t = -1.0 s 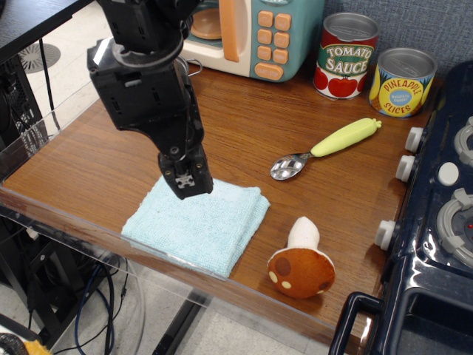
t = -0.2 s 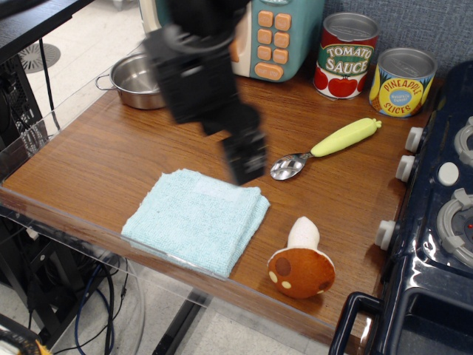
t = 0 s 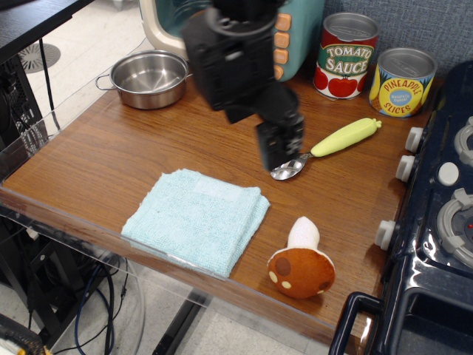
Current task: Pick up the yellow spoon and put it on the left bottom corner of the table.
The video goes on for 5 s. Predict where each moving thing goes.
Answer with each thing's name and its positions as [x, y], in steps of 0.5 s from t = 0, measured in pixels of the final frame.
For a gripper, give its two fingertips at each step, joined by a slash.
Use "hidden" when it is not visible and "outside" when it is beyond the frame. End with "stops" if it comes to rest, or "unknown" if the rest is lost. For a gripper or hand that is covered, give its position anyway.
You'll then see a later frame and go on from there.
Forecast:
yellow-handled spoon: [327, 146] [327, 146] [327, 146] [327, 146] [327, 146] [325, 141] [307, 112] [202, 102] [93, 123] [101, 140] [104, 151]
black robot gripper: [234, 122]/[276, 167] [273, 107]/[315, 144] [294, 104]/[334, 134] [305, 125]/[342, 152] [319, 137]/[347, 158] [325, 135]/[343, 148] [311, 105]/[330, 121] [206, 95]/[224, 111] [98, 113]/[115, 130] [105, 132]/[122, 147] [106, 141]/[125, 156]

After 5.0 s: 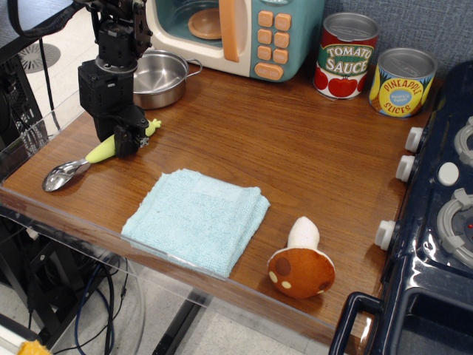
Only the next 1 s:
black robot gripper: [106, 141]/[125, 156] [106, 118]/[135, 142] [95, 83]/[127, 110]

